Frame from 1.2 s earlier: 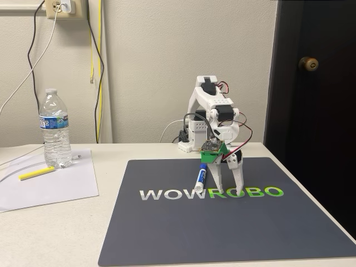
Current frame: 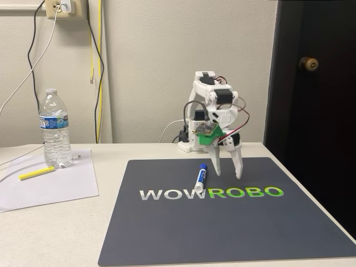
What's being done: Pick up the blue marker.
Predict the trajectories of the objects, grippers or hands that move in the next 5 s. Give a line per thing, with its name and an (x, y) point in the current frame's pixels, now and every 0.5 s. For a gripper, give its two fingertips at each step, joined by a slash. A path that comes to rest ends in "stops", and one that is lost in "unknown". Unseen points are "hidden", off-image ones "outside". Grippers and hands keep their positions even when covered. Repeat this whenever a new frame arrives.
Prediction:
blue marker: (201, 178) (201, 178) (200, 178) (193, 177) (200, 179) (197, 168) (196, 171) (197, 177) (199, 178) (204, 160) (210, 142)
white robot gripper: (219, 176)/(239, 179) (199, 165)/(220, 167) (186, 170)/(206, 173) (186, 177)/(205, 179) (188, 180)/(208, 183) (191, 181)/(199, 181) (192, 182)/(199, 182) (193, 183)/(203, 184) (194, 180)/(207, 182) (200, 161)/(209, 164) (206, 143)/(211, 145)

